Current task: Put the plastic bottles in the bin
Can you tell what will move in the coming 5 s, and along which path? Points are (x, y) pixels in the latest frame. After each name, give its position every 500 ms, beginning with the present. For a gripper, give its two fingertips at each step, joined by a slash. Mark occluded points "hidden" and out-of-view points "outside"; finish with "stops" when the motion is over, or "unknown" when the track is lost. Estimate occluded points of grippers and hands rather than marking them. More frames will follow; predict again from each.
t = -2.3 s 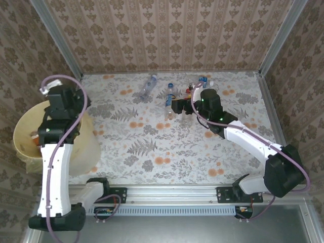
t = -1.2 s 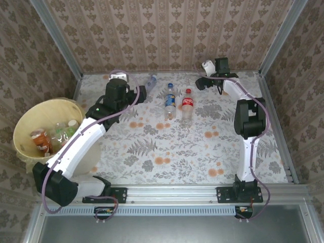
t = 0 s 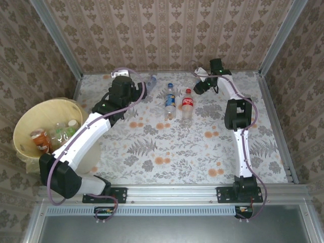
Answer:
white-capped blue-label water bottle: (199, 83) (197, 82) (195, 82) (190, 83) (177, 89) (173, 91) (169, 92) (159, 93) (123, 91) hidden hidden
robot's left gripper: (121, 88)/(141, 85) (123, 89)/(143, 86) (134, 87)/(153, 86) (155, 85)/(170, 86) (169, 86)/(182, 86) (169, 89)/(180, 87) (170, 87)/(178, 86) (151, 87)/(161, 86) (114, 84)/(128, 84) (74, 87)/(91, 84) (32, 120)/(47, 110)
robot's right gripper: (195, 90)/(202, 83) (198, 89)/(204, 83) (203, 79)/(212, 75) (183, 89)/(190, 88) (173, 97)/(180, 95) (171, 99)/(177, 97) (169, 102)/(177, 97) (176, 102)/(188, 94) (181, 101)/(196, 95) (180, 101)/(195, 96) (179, 97)/(194, 93)

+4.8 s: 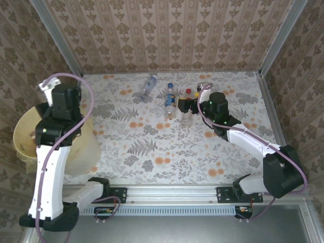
red-capped Coca-Cola bottle: (187, 108) (187, 108) (187, 108) (187, 108) (187, 108) (187, 108) (187, 107) (186, 100) (177, 97) (166, 95) (156, 94)
robot's left gripper: (44, 104)/(60, 98) (32, 131)/(48, 120) (35, 133)/(56, 117) (52, 119)/(73, 105) (80, 98)/(99, 91) (110, 89)/(129, 88) (114, 89)/(132, 88) (139, 100)/(155, 99) (150, 97)/(165, 97) (154, 98)/(167, 96) (157, 95)/(166, 93)
robot's right gripper: (179, 99)/(194, 94) (179, 97)/(194, 93) (179, 98)/(194, 94) (181, 101)/(197, 102) (183, 107)/(198, 109) (182, 116)/(195, 117) (185, 119)/(195, 120) (186, 113)/(195, 114) (169, 116)/(177, 114) (158, 115)/(165, 113) (155, 116)/(162, 112)

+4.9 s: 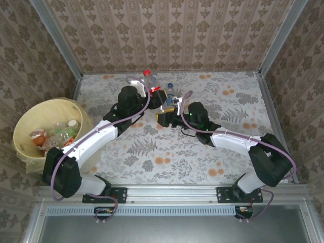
white-capped blue-label water bottle: (54, 144) (54, 144) (54, 144) (54, 144) hidden hidden hidden hidden hidden hidden (48, 148)
red-capped Coca-Cola bottle: (156, 94) (154, 96) (133, 98) (100, 93) (67, 97) (50, 110) (54, 115) (54, 116) (55, 117) (55, 117) (54, 119)
robot's left gripper: (157, 95)/(166, 93) (153, 98)/(162, 96) (132, 95)/(143, 94) (93, 89)/(108, 87) (47, 93)/(64, 88) (38, 112)/(54, 103) (44, 121)/(65, 108) (52, 114)/(73, 102) (50, 120)/(70, 107) (60, 106)/(79, 94) (55, 106)/(72, 92)
robot's right gripper: (155, 115)/(162, 112) (153, 117)/(162, 110) (162, 107)/(177, 102) (171, 106)/(187, 104) (172, 105)/(188, 104) (172, 105)/(188, 104) (171, 106)/(187, 105) (171, 106)/(187, 105) (170, 106)/(186, 106) stops

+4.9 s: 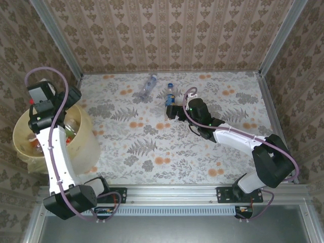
red-capped Coca-Cola bottle: (54, 117) (54, 125) stops
blue-capped Pepsi bottle: (170, 102) (170, 102) (170, 102) (170, 102) (170, 101) (172, 98) (170, 95) (163, 93) (159, 93) (157, 93) (148, 95)
robot's left gripper: (56, 105)/(73, 91) (55, 118)/(71, 103) (67, 108)/(83, 94) (103, 92)/(120, 86) (104, 91)/(121, 86) (111, 92)/(128, 87) (139, 91)/(154, 88) (153, 93)/(166, 90) (155, 91)/(167, 88) (157, 87)/(165, 85) (153, 91)/(161, 88)
robot's right gripper: (169, 107)/(185, 107) (169, 108)/(184, 107) (170, 107)/(185, 108) (166, 111)/(181, 112) (167, 112)/(179, 112) (170, 113)/(180, 112) (168, 112)/(176, 110) (162, 111)/(169, 109) (159, 112)/(166, 109) (158, 114)/(166, 110) (159, 115)/(171, 107)

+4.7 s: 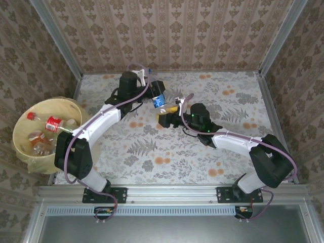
blue-capped Pepsi bottle: (156, 94) (142, 96) (127, 98) (93, 98) (48, 103) (39, 136) (44, 136) (47, 136) stops
robot's left gripper: (157, 88)/(164, 86) (150, 91)/(159, 88) (124, 90)/(135, 87) (88, 89)/(103, 86) (34, 100)/(49, 91) (16, 137)/(30, 121) (27, 134)/(44, 115) (54, 103)/(75, 90) (105, 76)/(126, 71) (134, 77)/(151, 78) (138, 88)/(153, 90)
robot's right gripper: (157, 115)/(166, 110) (163, 109)/(177, 102) (181, 105)/(198, 105) (183, 105)/(199, 107) (180, 104)/(196, 106) (176, 100)/(192, 101) (176, 101)/(191, 102) (176, 102)/(191, 103) (181, 106)/(196, 107) (193, 109)/(208, 111) (197, 111)/(214, 112)

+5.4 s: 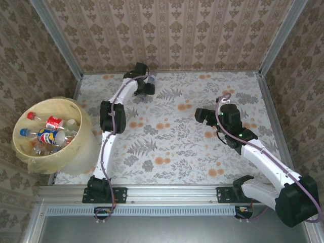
clear bottle with pale purple label: (148, 88) (145, 87) (140, 76) (91, 74) (65, 102) (63, 109) hidden hidden (72, 117) stops
robot's left gripper: (141, 92)/(151, 92) (138, 93)/(147, 94) (134, 83)/(144, 84) (87, 80)/(101, 78) (48, 106)/(58, 95) (50, 111)/(60, 98) (61, 103)/(76, 88) (61, 106)/(73, 93) (59, 105)/(71, 93) (75, 87)/(94, 77) (121, 90)/(140, 93)
robot's right gripper: (199, 110)/(215, 112) (199, 110)/(216, 112) (191, 110)/(205, 110) (188, 107)/(202, 107) (184, 101)/(198, 100) (184, 104)/(199, 103) (184, 106)/(198, 105) (183, 108)/(197, 108) (183, 108)/(197, 108) (185, 107)/(199, 106) (214, 106)/(232, 110)

